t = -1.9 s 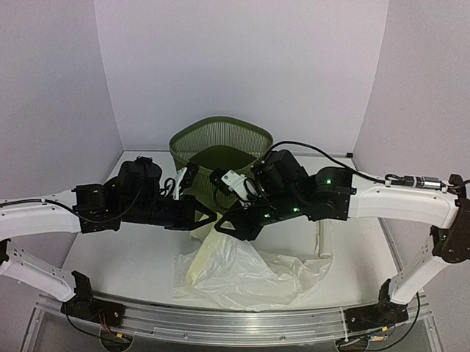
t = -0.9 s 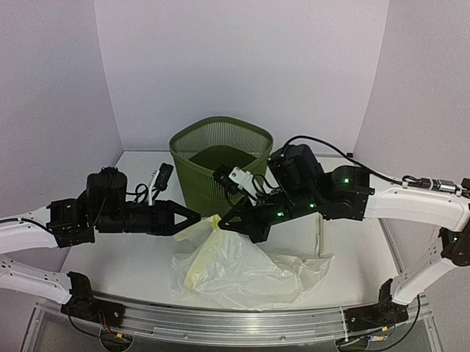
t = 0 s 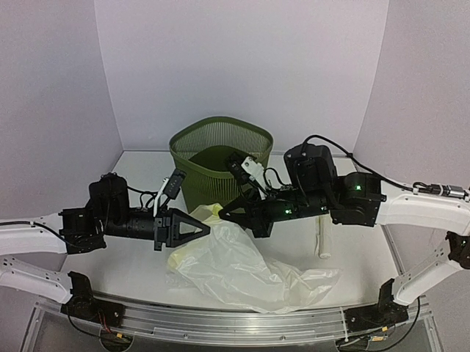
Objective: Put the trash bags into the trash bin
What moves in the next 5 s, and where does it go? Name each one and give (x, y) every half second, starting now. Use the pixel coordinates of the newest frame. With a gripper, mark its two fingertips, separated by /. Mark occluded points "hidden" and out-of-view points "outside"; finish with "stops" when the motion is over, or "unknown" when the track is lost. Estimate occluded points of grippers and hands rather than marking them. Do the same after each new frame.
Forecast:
translucent pale yellow trash bag: (242, 268) (231, 272) (233, 277) (238, 273) (241, 278) (251, 281) (255, 283) (258, 283) (258, 282) (257, 281) (254, 277)
robot's left gripper: (209, 228)/(209, 229) (198, 222)/(198, 222) (202, 226)/(202, 226) (188, 226)/(188, 226) (179, 231)/(194, 231) (191, 246)/(204, 255) (211, 251)/(211, 269) (237, 242)/(238, 252) (239, 236)/(239, 236) (230, 237)/(240, 245) (235, 237)/(236, 237)
robot's right gripper: (220, 213)/(220, 213) (229, 215)/(230, 215) (213, 241)/(214, 239) (238, 225)/(238, 225) (233, 237)/(233, 237) (246, 252)/(246, 252) (253, 258)/(253, 258) (253, 263)/(253, 263) (248, 260)/(248, 258) (253, 246)/(253, 246) (250, 231)/(257, 222)

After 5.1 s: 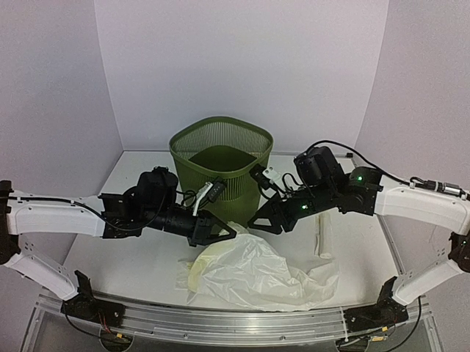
translucent pale yellow trash bag: (253, 276) (258, 290) (254, 289) (250, 288) (248, 286) (249, 289) (247, 285) (241, 273) (235, 260) (237, 260) (244, 269)
green trash bin: (221, 173) (221, 173) (214, 162) (208, 150) stops
robot's left gripper: (235, 234)/(235, 234) (215, 279)/(215, 279) (203, 294)/(203, 294) (196, 272)/(196, 272) (202, 270)/(202, 270) (203, 281)/(203, 281) (204, 279)/(204, 279) (207, 275)/(207, 275) (216, 234)/(216, 234) (186, 216)/(191, 229) (208, 214)/(213, 220)
robot's right gripper: (249, 224)/(256, 216) (252, 246)/(267, 235) (237, 252)/(255, 241) (205, 215)/(223, 205) (225, 225)/(241, 219) (218, 250)/(231, 250) (216, 264)/(221, 264) (223, 256)/(223, 256) (210, 191)/(210, 191) (224, 199)/(224, 199) (219, 205)/(219, 205)

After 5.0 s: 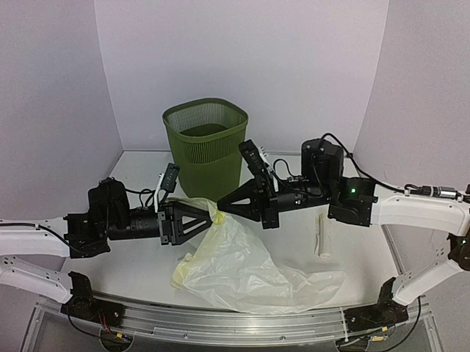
translucent pale yellow trash bag: (245, 269) (245, 268) (245, 268) (244, 271) (244, 271) (241, 267) (234, 254) (235, 240) (242, 234) (238, 222) (239, 237)
robot's left gripper: (208, 214)/(213, 220) (210, 211)/(212, 217) (210, 209)/(212, 213) (213, 212)/(214, 215) (212, 211)/(212, 212) (209, 212)/(209, 212) (204, 213)/(205, 213) (180, 222)/(181, 222) (141, 225)/(142, 225) (167, 194)/(168, 194) (208, 178)/(208, 178)
robot's right gripper: (219, 205)/(219, 205) (218, 205)/(218, 205) (218, 205)/(218, 205) (215, 208)/(215, 208) (215, 208)/(215, 208) (217, 200)/(217, 200) (229, 192)/(229, 192) (256, 174)/(256, 174) (296, 167)/(296, 167) (280, 175)/(281, 175) (251, 210)/(269, 184)

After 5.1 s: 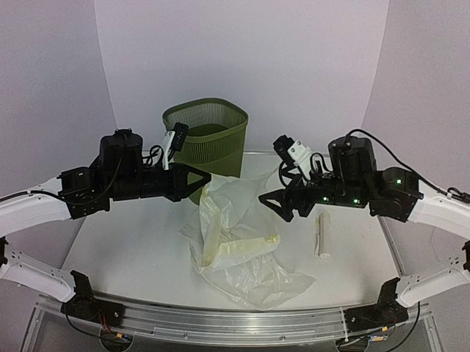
translucent pale yellow trash bag: (239, 241) (239, 239) (236, 241) (233, 241) (234, 242) (235, 244) (238, 238) (242, 228) (248, 221) (256, 219) (264, 217)
robot's left gripper: (209, 177)/(209, 177) (213, 168)/(213, 168) (199, 178)/(224, 179) (192, 210)/(221, 217) (158, 176)/(186, 176) (184, 222)/(214, 225) (190, 237)/(219, 242) (219, 232)/(234, 233) (205, 174)/(205, 174) (192, 190)/(192, 190) (228, 187)/(228, 187)
robot's right gripper: (260, 198)/(281, 173) (255, 196)/(283, 192) (267, 211)/(267, 211) (263, 205)/(263, 205) (261, 204)/(261, 204) (258, 203)/(258, 203) (253, 203)/(253, 203) (255, 189)/(255, 189) (286, 156)/(286, 156) (310, 160)/(313, 158) (285, 176)/(301, 169)

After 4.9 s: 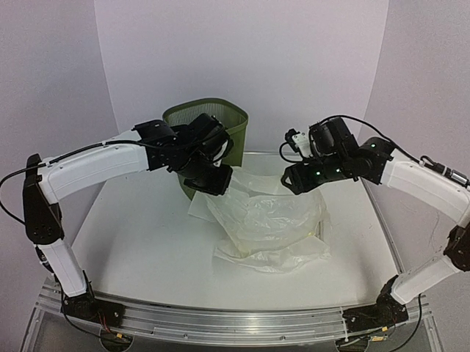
translucent pale yellow trash bag: (263, 218) (268, 214) (271, 211) (267, 207) (288, 151) (296, 164) (293, 206) (286, 215) (280, 223) (281, 228) (273, 213)
robot's left gripper: (224, 189)/(224, 190) (236, 184)/(236, 184) (246, 171)/(246, 171) (245, 166)/(245, 166) (262, 110)/(262, 110) (251, 182)/(251, 182) (251, 126)/(252, 126) (246, 195)/(246, 195) (262, 170)/(262, 170) (265, 170)/(265, 170) (244, 148)/(244, 148)
robot's right gripper: (283, 181)/(301, 173) (294, 180)/(316, 177) (306, 202)/(334, 197) (304, 200)/(304, 200) (337, 86)/(337, 86) (323, 191)/(323, 191) (358, 123)/(358, 123) (326, 181)/(331, 180) (296, 175)/(301, 175) (264, 200)/(271, 198) (282, 229)/(292, 225)

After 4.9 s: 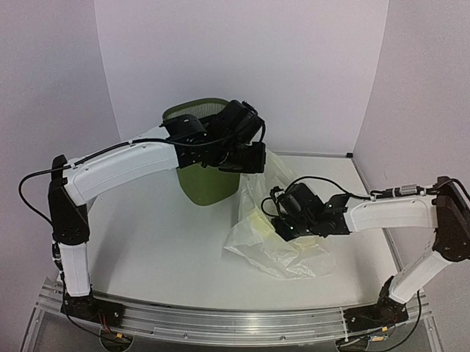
translucent pale yellow trash bag: (276, 226) (262, 163) (277, 190) (274, 217) (265, 215) (265, 186) (272, 157) (283, 177) (285, 195) (283, 207) (283, 201)
robot's left gripper: (255, 161)/(255, 161) (209, 117)/(209, 117) (236, 149)/(236, 149) (257, 150)/(257, 150) (261, 155)/(262, 155) (261, 163)/(261, 163) (232, 128)/(232, 128) (227, 141)/(227, 141) (257, 165)/(257, 165) (250, 171)/(250, 171) (249, 172)/(250, 171)
robot's right gripper: (271, 228)/(280, 226) (318, 202)/(327, 199) (298, 195)/(310, 191) (255, 223)/(265, 217) (245, 220)/(256, 214) (260, 204)/(270, 200) (293, 201)/(302, 198) (314, 199)/(328, 196) (287, 214)/(298, 207) (310, 209)/(329, 199) (304, 217)/(325, 212)

